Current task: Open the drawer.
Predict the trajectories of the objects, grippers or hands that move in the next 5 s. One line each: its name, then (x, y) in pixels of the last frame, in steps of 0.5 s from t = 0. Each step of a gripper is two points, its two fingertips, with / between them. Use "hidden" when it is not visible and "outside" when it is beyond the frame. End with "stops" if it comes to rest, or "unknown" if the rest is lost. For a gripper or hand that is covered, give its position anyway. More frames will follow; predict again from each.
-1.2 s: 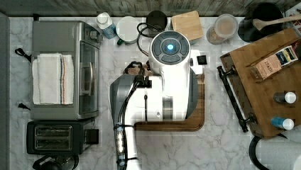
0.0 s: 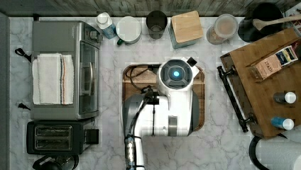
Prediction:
gripper: (182, 91)/(160, 92) (204, 87)/(182, 93) (230, 95)/(209, 100) (237, 89)/(219, 100) (238, 89)/(221, 100) (245, 89)/(226, 99) (243, 91)/(224, 100) (244, 95)/(225, 104) (246, 94)/(226, 102) (243, 94)/(224, 101) (236, 93)/(218, 100)

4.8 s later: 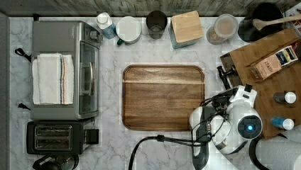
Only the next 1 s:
wooden drawer with black handle: (237, 97) (234, 99) (230, 101)
gripper: (239, 92)/(220, 99) (233, 95)/(215, 102) (228, 97)/(211, 106)

